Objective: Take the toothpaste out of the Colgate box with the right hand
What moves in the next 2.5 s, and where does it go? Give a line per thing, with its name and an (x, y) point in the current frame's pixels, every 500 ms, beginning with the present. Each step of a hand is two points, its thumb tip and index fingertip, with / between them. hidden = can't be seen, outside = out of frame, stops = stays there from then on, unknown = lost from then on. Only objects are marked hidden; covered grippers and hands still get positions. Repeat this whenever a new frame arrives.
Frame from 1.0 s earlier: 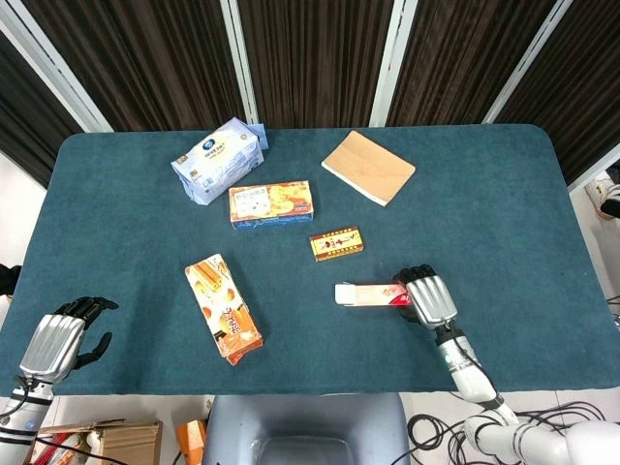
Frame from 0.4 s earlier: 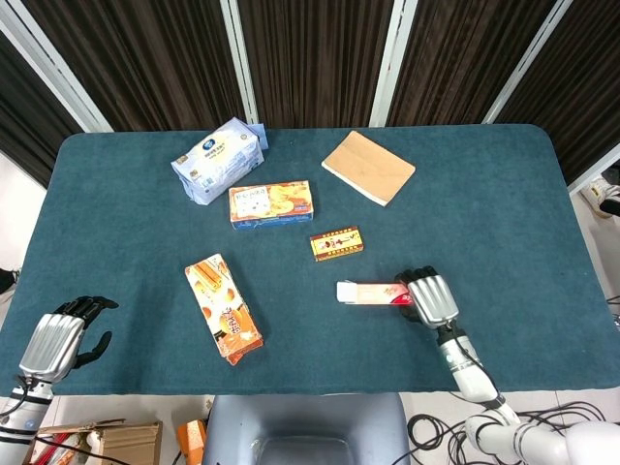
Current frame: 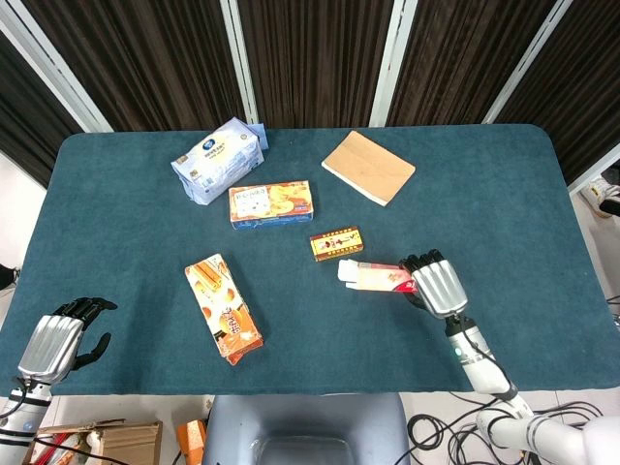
pink Colgate box: (390, 278) (396, 276) (404, 269) (414, 265) (396, 297) (380, 333)
pink toothpaste tube: hidden (385, 286) (355, 293) stops
right robot hand: (407, 294)/(401, 264) (407, 285)/(394, 264) (405, 281)/(391, 264) (425, 278)/(413, 253) (416, 309)/(407, 278) (402, 342)/(389, 313)

